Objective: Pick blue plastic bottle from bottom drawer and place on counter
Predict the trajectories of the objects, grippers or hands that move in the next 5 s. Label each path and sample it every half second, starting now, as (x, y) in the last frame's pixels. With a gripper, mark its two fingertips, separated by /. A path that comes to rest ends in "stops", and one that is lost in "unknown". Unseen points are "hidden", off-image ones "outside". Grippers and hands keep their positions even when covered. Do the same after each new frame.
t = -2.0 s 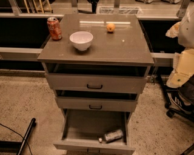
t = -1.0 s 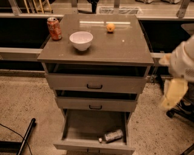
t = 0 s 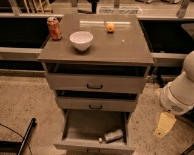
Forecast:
robot gripper: (156, 92)/(158, 136) (157, 97)/(162, 138) (155, 98)/(161, 138) (153, 100)/(159, 139) (152, 104)/(161, 141) (151, 108)/(163, 143) (137, 117)/(153, 149) (128, 120)/(147, 152) (127, 117)/(141, 148) (125, 114)/(133, 143) (124, 110)/(129, 137)

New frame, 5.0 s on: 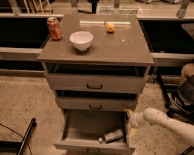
robot gripper: (124, 110)/(129, 137) (117, 117)/(124, 144) (113, 120)/(120, 146) (111, 121)/(118, 146) (108, 121)/(115, 147) (108, 123)/(116, 147) (108, 126)/(116, 147) (108, 122)/(116, 146) (107, 120)/(116, 145) (108, 120)/(116, 143) (108, 122)/(115, 142)

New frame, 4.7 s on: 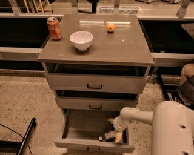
clear plastic bottle with blue label: (112, 135) (112, 135) (112, 135) (112, 135) (112, 135) (112, 135) (112, 135) (113, 132) (115, 125) (114, 123) (114, 121)
robot gripper: (108, 120)/(116, 143) (108, 123)/(115, 142) (108, 127)/(114, 142) (107, 128)/(113, 142) (107, 129)/(112, 142) (107, 130)/(111, 141) (108, 129)/(111, 140) (110, 126)/(112, 137) (112, 119)/(113, 132) (111, 117)/(113, 130) (110, 115)/(112, 128)

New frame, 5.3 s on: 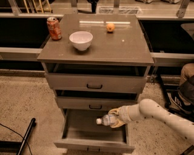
clear plastic bottle with blue label: (113, 119) (111, 112) (109, 104) (105, 81) (105, 69) (106, 62) (109, 53) (113, 47) (115, 48) (116, 49) (116, 48)
robot gripper: (109, 113)/(111, 127) (105, 105)/(110, 120) (102, 97)/(109, 114) (99, 73)/(105, 91) (98, 61)/(104, 80) (99, 54)/(105, 73) (100, 43)/(107, 62) (105, 40)/(111, 55) (108, 41)/(112, 56) (111, 41)/(114, 56) (111, 41)/(113, 55)

